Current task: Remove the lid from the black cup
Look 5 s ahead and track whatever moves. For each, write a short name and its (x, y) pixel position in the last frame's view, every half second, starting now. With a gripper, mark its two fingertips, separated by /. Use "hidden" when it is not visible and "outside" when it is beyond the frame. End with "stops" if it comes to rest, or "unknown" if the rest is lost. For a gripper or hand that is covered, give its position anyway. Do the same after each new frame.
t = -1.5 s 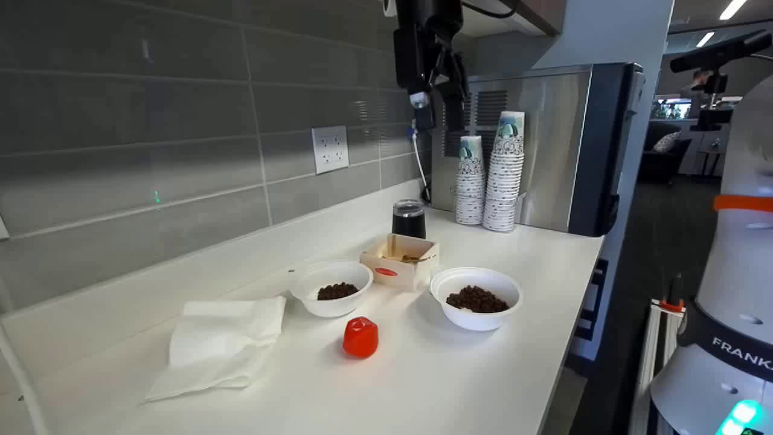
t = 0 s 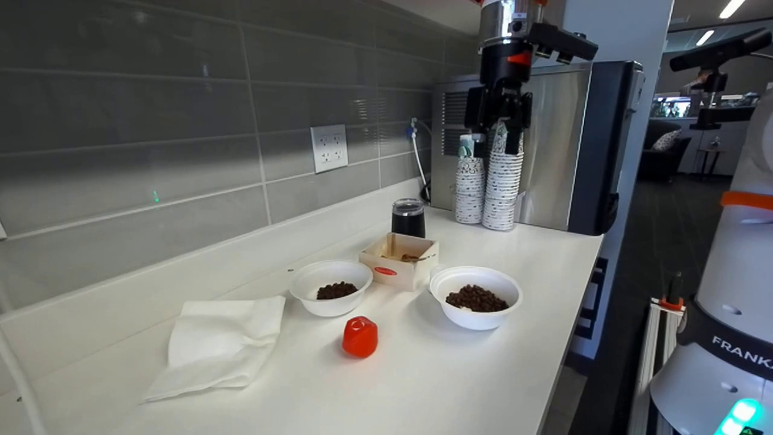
gripper: (510, 156)/(482, 160) (487, 149)/(462, 151) (461, 162)/(437, 167) (443, 181)/(421, 189) (435, 189)/(413, 198) (427, 194)/(406, 203) (419, 195)/(398, 204) (417, 201)/(396, 210) (412, 203)/(391, 213) stops

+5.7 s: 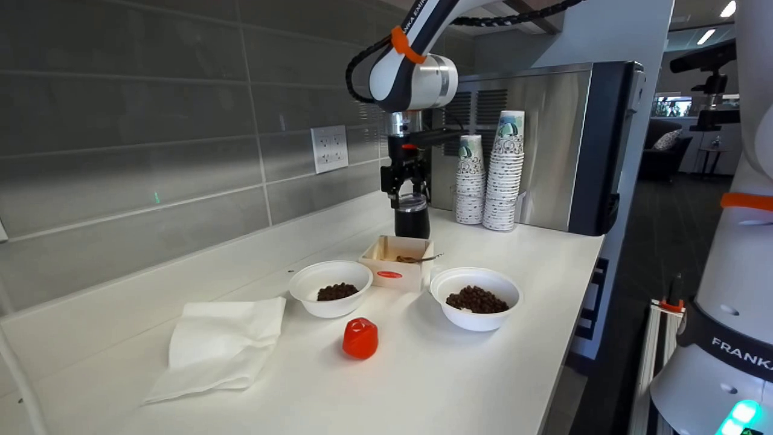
clear plastic lid: (411, 201) (421, 207) (425, 209) (425, 209) (426, 209) (428, 206) (430, 202) (433, 198) (452, 196) (483, 196) (494, 206)
black cup: (412, 222) (424, 230) stops
gripper: (416, 200)/(397, 208) (428, 206)/(409, 216) (431, 206)/(410, 217) (431, 206)/(410, 218) (435, 206)/(414, 217) (440, 207)/(421, 218) (444, 204)/(425, 215) (445, 195)/(425, 206) (461, 193)/(440, 203) (505, 206)/(481, 214) (510, 194)/(483, 197)

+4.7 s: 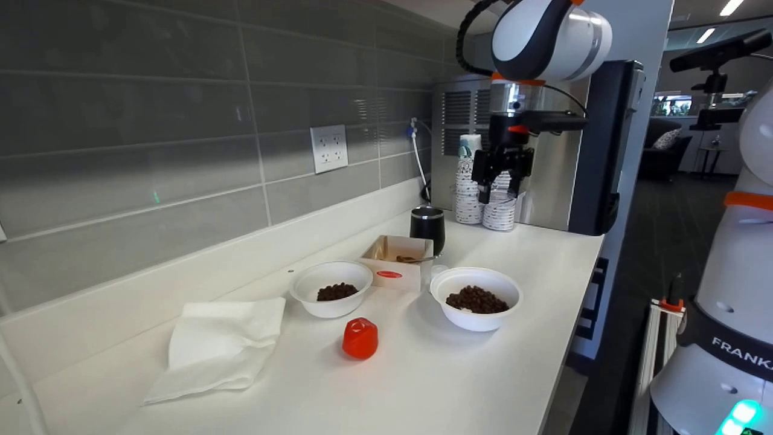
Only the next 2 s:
clear plastic lid: (499, 196) (491, 215) (486, 236) (485, 249) (482, 257)
gripper: (510, 199)/(485, 204) (504, 203)/(478, 205) (497, 240)/(471, 243) (497, 251)/(471, 255) (498, 255)/(471, 259)

